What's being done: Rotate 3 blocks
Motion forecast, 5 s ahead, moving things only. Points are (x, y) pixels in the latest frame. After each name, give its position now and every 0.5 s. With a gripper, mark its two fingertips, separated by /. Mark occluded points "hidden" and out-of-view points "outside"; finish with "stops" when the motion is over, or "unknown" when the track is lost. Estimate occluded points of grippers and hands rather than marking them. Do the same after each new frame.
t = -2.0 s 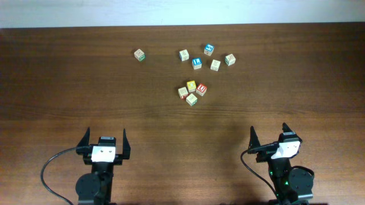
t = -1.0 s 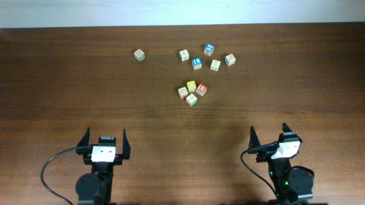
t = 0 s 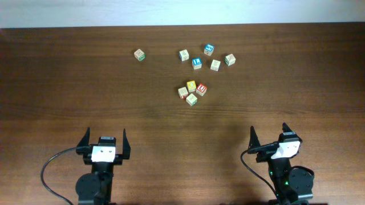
red U block: (201, 89) (201, 89) (201, 89) (201, 89) (201, 89) (201, 89) (201, 89) (202, 91) (203, 96) (202, 108) (205, 114)
robot's left gripper: (91, 128)/(123, 130) (91, 128)/(123, 130) (90, 125)/(123, 128) (85, 104)/(120, 110) (106, 71)/(135, 78) (115, 75)/(140, 80) stops
robot's right gripper: (252, 128)/(281, 124) (253, 126)/(283, 122) (254, 125)/(285, 119) (252, 117)/(284, 107) (233, 80)/(258, 72) (209, 69)/(223, 70) (202, 75)/(216, 80) (200, 80)/(212, 86) (200, 92)/(208, 95) (197, 109)/(206, 110) (201, 113)/(209, 113)

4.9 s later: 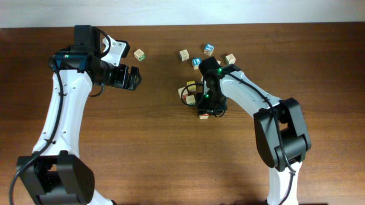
red U block: (204, 114) (213, 114) stops
green N block: (190, 101) (190, 101) (190, 101) (190, 101) (190, 101) (196, 108) (203, 109) (205, 109) (206, 111) stops
robot's right gripper: (199, 114)/(207, 114) (209, 112)/(218, 112) (199, 95)/(211, 94) (182, 98)/(195, 94) (185, 99)/(193, 96) (192, 105)/(199, 104) (201, 109)/(210, 109) (197, 99)/(206, 98) (205, 104)/(209, 103) (207, 100)/(211, 100) (234, 107)/(238, 107)

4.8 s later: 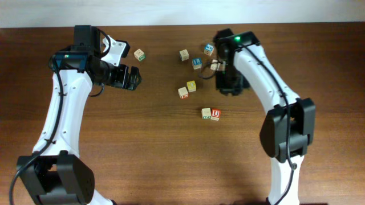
wooden block with red side: (183, 93) (183, 93) (183, 93) (183, 93) (183, 93) (183, 93) (185, 97) (191, 107) (196, 114) stops
robot's right gripper: (228, 96)/(232, 96) (229, 114)/(232, 114) (220, 114)/(223, 114) (219, 108)/(223, 108) (177, 77)/(188, 75) (175, 89)/(185, 86) (180, 93)/(186, 92) (189, 107)/(194, 107) (193, 114)/(199, 113) (192, 114)/(203, 113) (185, 114)/(185, 114)

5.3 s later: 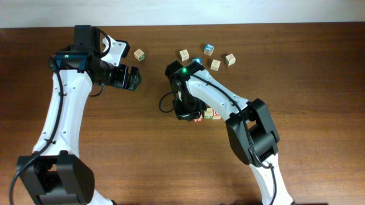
robot's left gripper: (115, 75)/(140, 80) (115, 75)/(140, 80) (115, 75)/(140, 80) (115, 75)/(140, 80) (115, 75)/(140, 80) (115, 75)/(140, 80) (115, 75)/(140, 80) (115, 75)/(140, 80) (115, 75)/(140, 80) (138, 74)/(152, 76) (188, 92)/(188, 92)
robot's right gripper: (189, 120)/(189, 120) (192, 118)/(192, 118) (194, 117)/(194, 117) (196, 115)/(198, 114) (199, 99)/(203, 98) (214, 104)/(217, 103) (214, 106)/(218, 106) (221, 85)/(226, 85) (253, 98)/(260, 98) (250, 116)/(257, 118) (243, 109)/(243, 109)

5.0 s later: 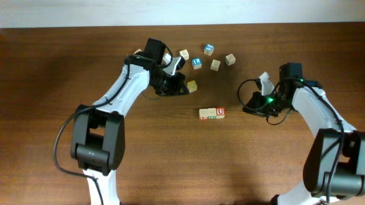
robot's left gripper: (188, 92)/(188, 92) (192, 103)/(192, 103) (198, 112)/(198, 112) (197, 110)/(197, 110) (199, 113)/(199, 113) (198, 113)/(198, 113) (201, 113)/(201, 113) (201, 113)/(201, 113) stops
robot's right gripper: (243, 109)/(243, 109) (240, 109)/(240, 109) (233, 111)/(233, 111) (233, 110)/(233, 110) (233, 110)/(233, 110) (233, 110)/(233, 110) (233, 110)/(233, 110) (227, 113)/(227, 113) (226, 113)/(226, 113) stops

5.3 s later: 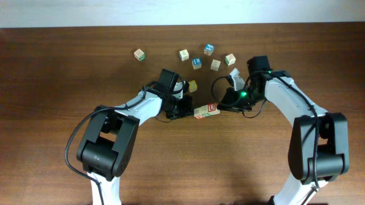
red U block: (214, 109) (211, 108) (205, 107) (200, 108) stops
green N block: (206, 111) (204, 111) (200, 110) (198, 112) (198, 113) (200, 113) stops
robot's left gripper: (196, 113)/(196, 113) (194, 114)/(194, 114) (193, 114)/(193, 114) (194, 115)/(194, 115) (182, 112)/(182, 112) (172, 105)/(172, 105) (138, 74)/(149, 72) (112, 77)/(145, 74) stops
robot's right gripper: (217, 108)/(218, 108) (213, 107)/(213, 107) (211, 106)/(211, 106) (198, 109)/(198, 109) (198, 110)/(198, 110) (199, 104)/(204, 104) (219, 83)/(232, 80) (274, 135)/(312, 118) (289, 116)/(332, 106) (254, 129)/(286, 118) (252, 129)/(281, 123)

